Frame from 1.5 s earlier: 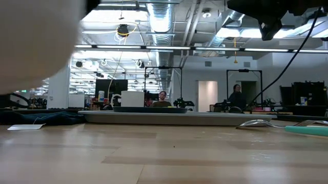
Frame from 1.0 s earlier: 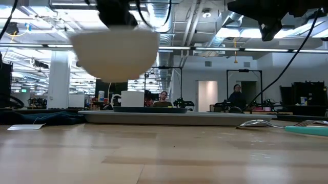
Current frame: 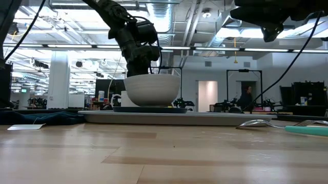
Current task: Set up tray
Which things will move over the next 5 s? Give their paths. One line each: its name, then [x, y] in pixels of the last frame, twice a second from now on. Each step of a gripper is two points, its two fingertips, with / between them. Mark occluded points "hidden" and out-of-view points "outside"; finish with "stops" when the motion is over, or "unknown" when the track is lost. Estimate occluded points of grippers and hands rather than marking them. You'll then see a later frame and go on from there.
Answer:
white ribbed bowl: [152, 90] [150, 95] [148, 99] stops
dark blue cloth napkin: [37, 118] [37, 118] [37, 118] [37, 118] [37, 118] [37, 118] [37, 118] [37, 118] [37, 118] [30, 112] [22, 104]
robot's left gripper: [149, 88]/[149, 88] [145, 91]/[145, 91] [144, 91]/[145, 91] [145, 91]/[145, 91] [144, 92]/[145, 91] [138, 80]/[140, 78] [110, 37]/[110, 34] [65, 71]/[59, 73] [45, 94]/[35, 96] [41, 122]/[29, 130] outside
robot's right gripper: [236, 5]/[232, 15] [234, 6]/[231, 16] [233, 8]/[230, 17] [233, 8]/[230, 17] [233, 8]/[230, 17] [233, 8]/[230, 18] [235, 18]/[232, 27] [237, 15]/[233, 24] [240, 10]/[234, 21] stops

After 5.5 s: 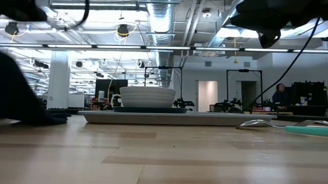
dark blue cloth napkin: [14, 96] [41, 50] [64, 28] [95, 14] [94, 17] [93, 19] [102, 21] [109, 22] [114, 23] [177, 16] [205, 39]
robot's right gripper: [237, 12]/[232, 22] outside outside outside outside outside outside outside outside outside [206, 20]/[206, 20]

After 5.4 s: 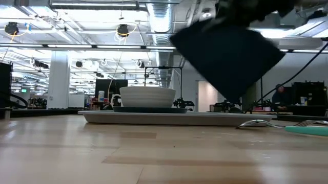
dark blue cloth napkin: [228, 58] [208, 76] [222, 97] [220, 101] [218, 105] [216, 108] [216, 110] [216, 111] stops
robot's left gripper: outside outside outside outside outside outside outside outside outside [99, 6]/outside [91, 24]/[85, 13]
robot's right gripper: [202, 33]/[202, 33] [190, 43]/[190, 43] [204, 82]/[204, 82] [204, 107]/[204, 107] [209, 111]/[209, 111] [206, 109]/[210, 111] [204, 108]/[214, 114] [210, 111]/[220, 117] [218, 96]/[227, 100] [233, 67]/[242, 75] [226, 52]/[233, 64]

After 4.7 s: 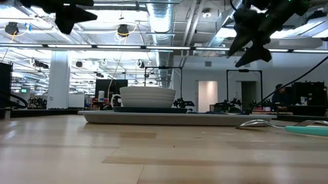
fork with peach handle: [324, 124] [324, 124] [324, 124] [324, 124] [324, 124] [324, 124] [324, 124] [323, 124] [322, 118] [320, 99] [304, 83]
robot's left gripper: [97, 16]/[93, 4] [86, 27]/[78, 15] [78, 17]/[65, 6] [74, 16]/[59, 7] [74, 16]/[59, 7] [74, 16]/[59, 7] [74, 16]/[59, 7] [74, 16]/[59, 7] [74, 16]/[59, 8] [74, 17]/[59, 9] [74, 19]/[59, 11]
robot's right gripper: [229, 56]/[236, 67] [230, 55]/[238, 69] [283, 70]/[303, 82] outside [327, 122]/outside outside outside outside outside outside [292, 87]/[293, 87]

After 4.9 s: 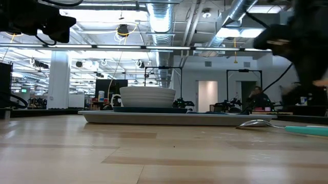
fork with peach handle: [319, 84] [244, 78] [223, 97] [218, 106] [219, 107] [220, 110] [220, 113] stops
robot's right gripper: [309, 91]/[310, 91] [234, 82]/[235, 83] [208, 98]/[209, 99] [207, 108]/[208, 108] [211, 109]/[211, 109] [211, 116]/[212, 116] [213, 116]/[217, 116] [208, 110]/[214, 111] [213, 85]/[219, 85] [245, 74]/[250, 76] [260, 99]/[265, 99]

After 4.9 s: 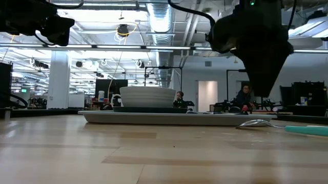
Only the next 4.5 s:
spoon with teal handle: [290, 128] [290, 128] [290, 128] [290, 128] [290, 128] [289, 128] [261, 114] [233, 101] [205, 87] [209, 104]
robot's right gripper: [259, 95]/[264, 95] [276, 110]/[280, 109] [278, 124]/[282, 123] [270, 124]/[273, 123] [272, 124]/[276, 123] [278, 140]/[282, 138] [271, 129]/[272, 129] [220, 79]/[220, 79] [196, 89]/[196, 89] [199, 104]/[200, 104]

